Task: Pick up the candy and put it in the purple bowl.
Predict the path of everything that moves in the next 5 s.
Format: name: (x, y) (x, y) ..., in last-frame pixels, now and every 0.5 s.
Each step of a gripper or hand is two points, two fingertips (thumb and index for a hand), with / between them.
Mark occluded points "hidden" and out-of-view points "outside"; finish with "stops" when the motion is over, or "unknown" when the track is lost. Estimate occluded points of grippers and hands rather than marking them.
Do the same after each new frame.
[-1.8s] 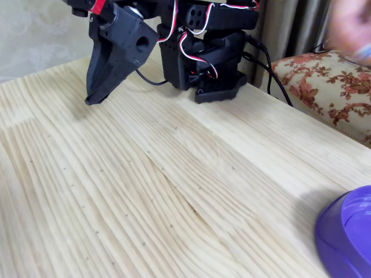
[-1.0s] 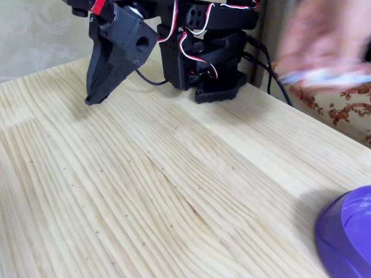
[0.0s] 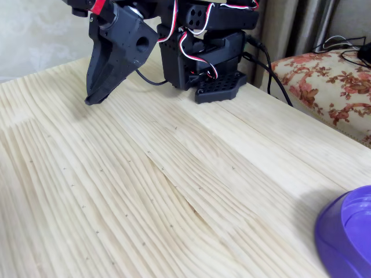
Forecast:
wrapped candy: hidden hidden (203, 176) (194, 186) (191, 192) (208, 184) stops
human hand: outside outside (208, 168)/(190, 173) (203, 174)/(185, 185) (204, 176)/(185, 191) (224, 163)/(201, 173) outside outside outside outside outside

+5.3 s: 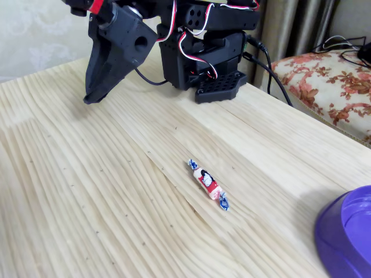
black robot gripper: (87, 96)/(87, 103) (87, 96)/(87, 103) (87, 95)/(87, 101) (86, 92)/(87, 99) (100, 94)/(102, 100) (135, 102)/(142, 108) (171, 110)/(181, 115) (191, 126)/(209, 128) (186, 153)/(219, 148) (181, 177)/(226, 167) (178, 184)/(220, 174)

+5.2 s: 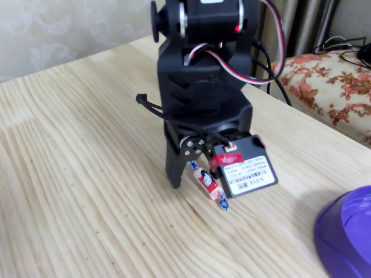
wrapped candy: (208, 184) (217, 180) (214, 177) (258, 157) (312, 132) (357, 122) (359, 166) (362, 210) (365, 246) stops
black robot gripper: (176, 188)/(217, 177) (206, 185)/(225, 180) (203, 182)/(223, 178) (252, 161)/(267, 161) (314, 135)/(323, 139) (363, 115)/(368, 122) outside outside outside outside outside

